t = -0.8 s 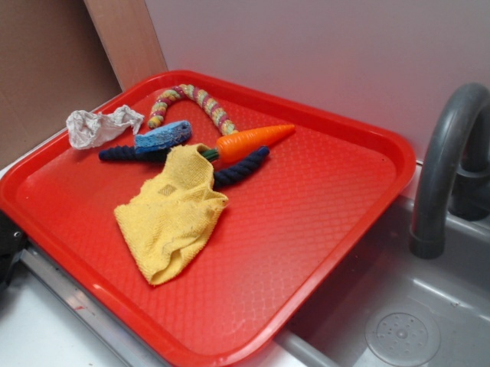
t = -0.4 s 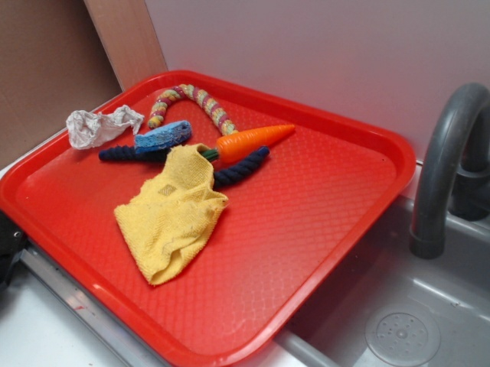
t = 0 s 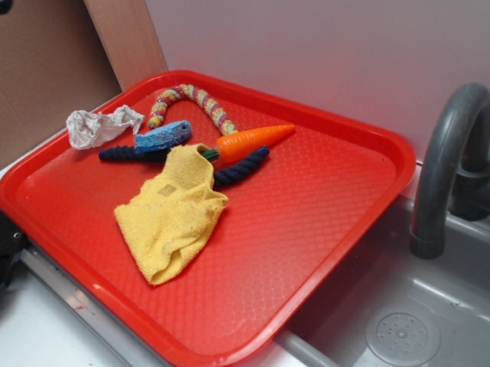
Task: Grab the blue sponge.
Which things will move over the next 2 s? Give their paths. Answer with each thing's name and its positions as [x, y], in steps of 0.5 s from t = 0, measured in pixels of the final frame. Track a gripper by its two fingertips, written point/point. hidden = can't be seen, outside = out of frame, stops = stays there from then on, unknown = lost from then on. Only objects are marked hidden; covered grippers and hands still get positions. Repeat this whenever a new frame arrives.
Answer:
blue sponge: [162, 137] [162, 137] [160, 138] [151, 141] [139, 142]
dark blue rope: [185, 164] [185, 164] [184, 165] [180, 165] [170, 165]
robot's right gripper: outside/[5, 24] [48, 56]/[97, 42] [125, 112]/[171, 104] [148, 156]/[189, 154] [140, 129]/[165, 127]

